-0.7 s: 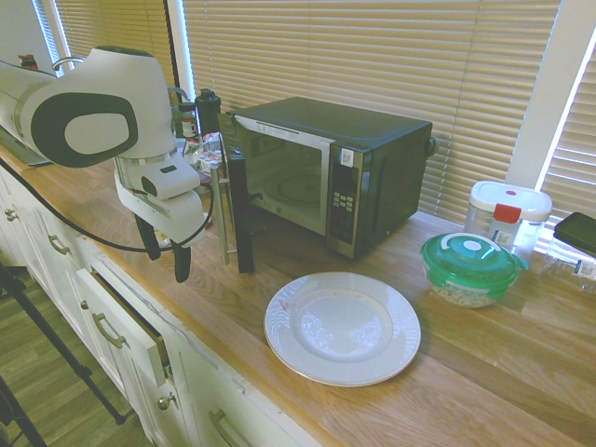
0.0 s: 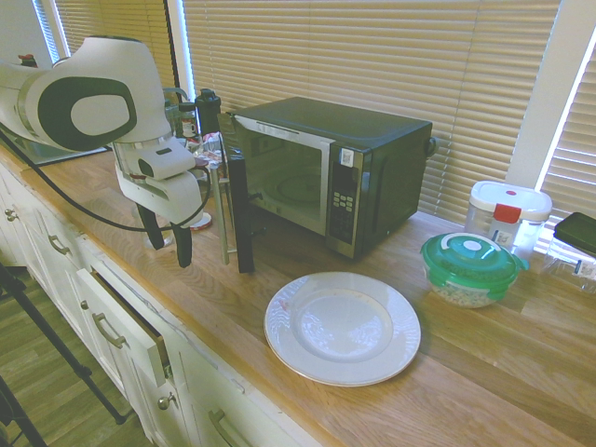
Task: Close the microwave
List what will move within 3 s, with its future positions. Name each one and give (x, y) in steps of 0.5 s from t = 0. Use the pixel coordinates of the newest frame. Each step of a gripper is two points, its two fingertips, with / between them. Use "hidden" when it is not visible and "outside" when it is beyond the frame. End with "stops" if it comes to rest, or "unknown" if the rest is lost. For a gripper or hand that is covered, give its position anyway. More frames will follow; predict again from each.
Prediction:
black microwave door: (233, 186) (233, 186) (238, 186) (251, 184) (261, 182) (265, 180) (270, 178)
robot gripper: (158, 248)/(184, 266) (164, 227)/(189, 240) (181, 208)/(207, 218) (218, 193)/(245, 203) (243, 185)/(272, 194) (250, 186)/(280, 194) (258, 187)/(289, 194)

